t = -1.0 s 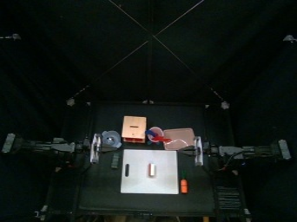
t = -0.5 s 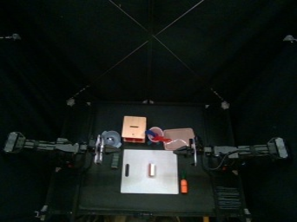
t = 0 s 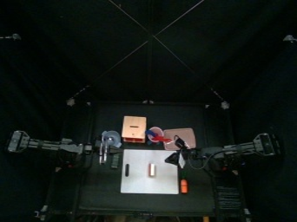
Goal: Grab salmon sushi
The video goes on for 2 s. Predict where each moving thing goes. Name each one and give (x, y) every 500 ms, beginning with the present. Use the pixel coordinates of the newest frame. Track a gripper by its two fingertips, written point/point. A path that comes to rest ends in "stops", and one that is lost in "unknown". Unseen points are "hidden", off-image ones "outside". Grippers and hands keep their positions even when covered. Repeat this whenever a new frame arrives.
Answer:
robot's right gripper: (166, 161)/(166, 161) (156, 168)/(160, 163) (150, 171)/(157, 166) (148, 168)/(156, 165) (146, 172)/(155, 168)

